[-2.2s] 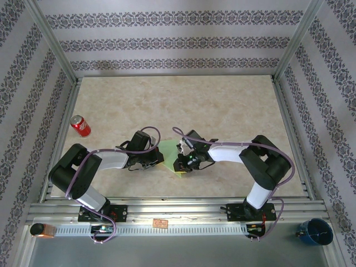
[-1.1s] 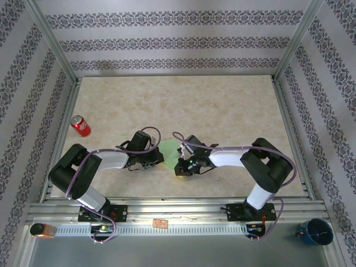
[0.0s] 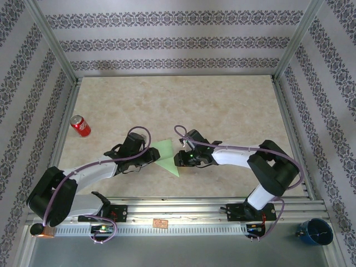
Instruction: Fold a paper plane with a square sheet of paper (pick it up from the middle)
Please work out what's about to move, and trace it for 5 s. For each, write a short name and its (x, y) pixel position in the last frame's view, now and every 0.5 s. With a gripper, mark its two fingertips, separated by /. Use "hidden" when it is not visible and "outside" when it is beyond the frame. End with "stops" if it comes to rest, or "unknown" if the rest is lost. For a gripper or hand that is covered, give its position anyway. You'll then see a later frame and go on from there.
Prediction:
robot's left gripper: (153, 158)/(158, 156) (150, 159)/(156, 156) (150, 159)/(156, 156) (150, 158)/(157, 154) (150, 158)/(157, 153) (152, 157)/(159, 153) (155, 156)/(161, 152) (157, 154)/(162, 150) (159, 153)/(160, 151) (159, 151)/(159, 151) (153, 148)/(153, 148)
robot's right gripper: (175, 163)/(180, 163) (172, 160)/(176, 160) (174, 158)/(175, 159) (172, 159)/(173, 159) (173, 157)/(173, 157) (172, 155)/(172, 155) (172, 156)/(172, 156) (174, 156)/(174, 156) (175, 156)/(175, 156) (176, 157)/(178, 157) (179, 158)/(184, 157)

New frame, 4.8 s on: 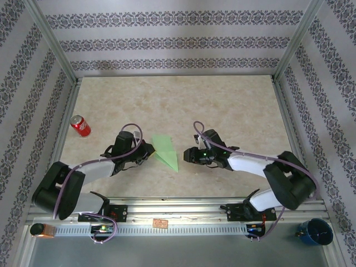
green paper sheet: (165, 152) (159, 151) (158, 151) (157, 151) (155, 152) (155, 152) (156, 153) stops
robot's left gripper: (155, 150)/(155, 150) (152, 147)/(152, 147) (152, 147)/(152, 147) (152, 148)/(152, 148) (149, 152)/(153, 147) (148, 152)/(153, 146) (149, 147)/(150, 146) (145, 151)/(151, 145) (148, 150)/(153, 144) (150, 145)/(150, 145) (150, 145)/(150, 145)
robot's right gripper: (183, 157)/(188, 158) (168, 167)/(173, 162) (163, 163)/(167, 158) (165, 161)/(168, 158) (165, 160)/(167, 159) (165, 161)/(166, 160) (165, 163)/(167, 161) (167, 163)/(168, 163) stops

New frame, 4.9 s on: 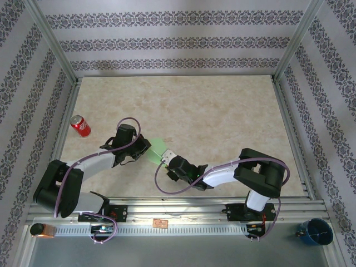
green paper sheet: (159, 153) (158, 152) (159, 151) (159, 150) (159, 150) (161, 151) (163, 152) stops
robot's left gripper: (150, 145)/(150, 145) (150, 145)/(150, 145) (143, 145)/(148, 140) (144, 145)/(148, 141) (146, 146)/(150, 143) (149, 146)/(152, 143) (153, 145)/(154, 144) (158, 149)/(158, 149) (159, 154)/(159, 154) stops

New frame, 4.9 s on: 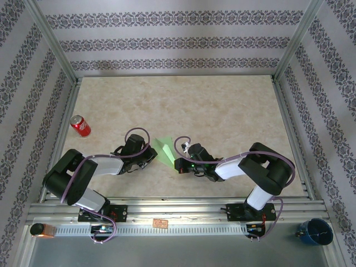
robot's left gripper: (156, 154)/(156, 154) (157, 155)/(157, 155) (155, 158)/(156, 158) (154, 158)/(154, 158) (162, 153)/(162, 153) (166, 152)/(166, 152) (167, 151)/(167, 151) stops

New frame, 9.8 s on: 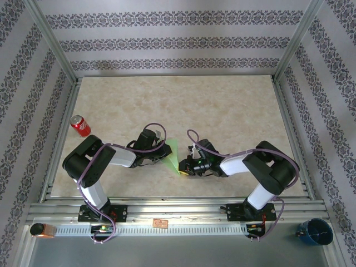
robot's right gripper: (177, 169)/(178, 170) (178, 172)/(179, 173) (180, 175)/(182, 176) (172, 161)/(173, 161) (172, 165)/(173, 166) (174, 170)/(174, 170) (176, 177)/(176, 177) (178, 172)/(179, 172) (171, 161)/(171, 161) (167, 162)/(168, 162) (169, 166)/(170, 166)

